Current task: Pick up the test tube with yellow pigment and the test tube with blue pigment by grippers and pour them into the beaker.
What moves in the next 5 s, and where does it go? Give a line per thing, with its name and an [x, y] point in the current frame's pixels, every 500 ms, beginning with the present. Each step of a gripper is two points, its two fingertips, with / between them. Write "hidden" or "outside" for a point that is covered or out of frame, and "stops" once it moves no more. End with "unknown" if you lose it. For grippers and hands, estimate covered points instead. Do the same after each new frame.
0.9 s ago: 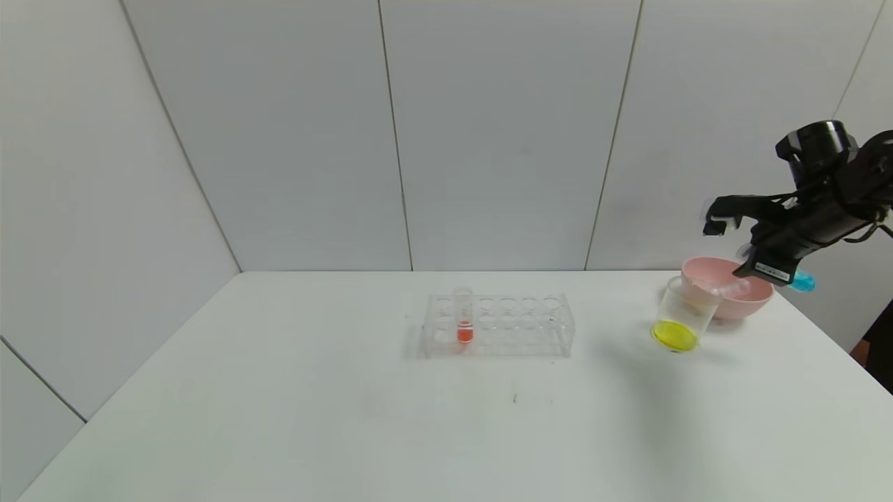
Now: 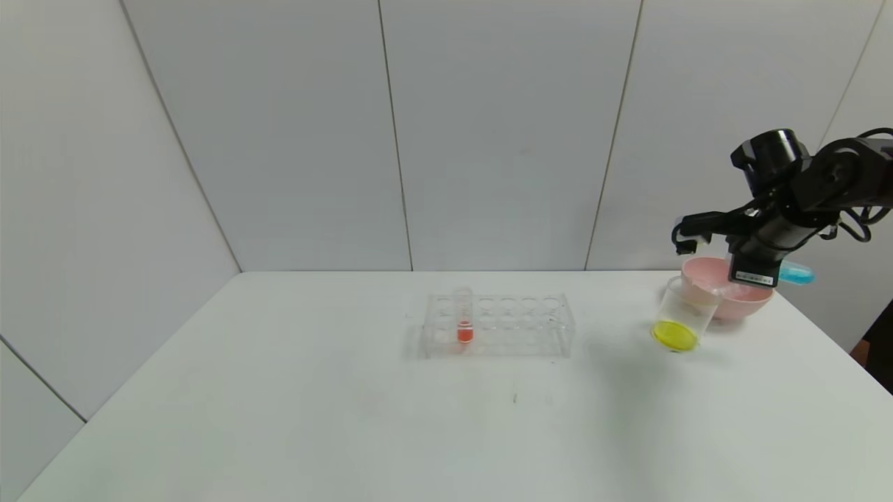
test tube with blue pigment: [770, 269] [772, 272] [776, 276] [777, 271] [770, 258] [765, 258] [731, 253] [686, 250] [693, 250] [727, 260] [734, 260]
robot's right gripper: [733, 273]/[736, 256] [736, 279]/[738, 262] [743, 284]/[743, 267] [747, 281]/[746, 263] [743, 274]/[739, 256] [738, 274]/[735, 256] [694, 255]/[702, 240] [653, 217]/[669, 211] [676, 216]/[694, 214] [738, 228]/[759, 228] [757, 222]/[777, 224]

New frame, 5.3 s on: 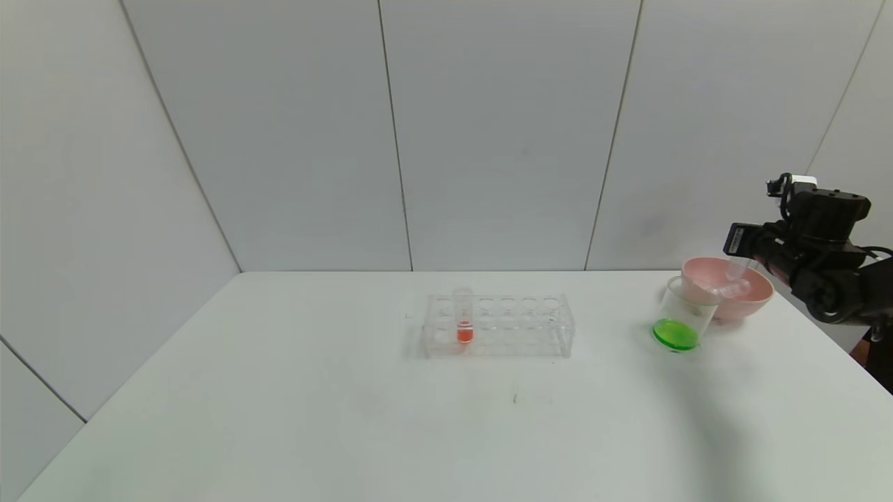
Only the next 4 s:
test tube with blue pigment: [738, 261] [722, 270] [731, 282] hidden [731, 282] stops
robot's right gripper: [741, 224]/[760, 226] [717, 232]/[753, 237] [665, 212]/[712, 217] [623, 208]/[678, 211] [675, 186]/[742, 189] [850, 157]/outside outside outside [620, 391]/outside

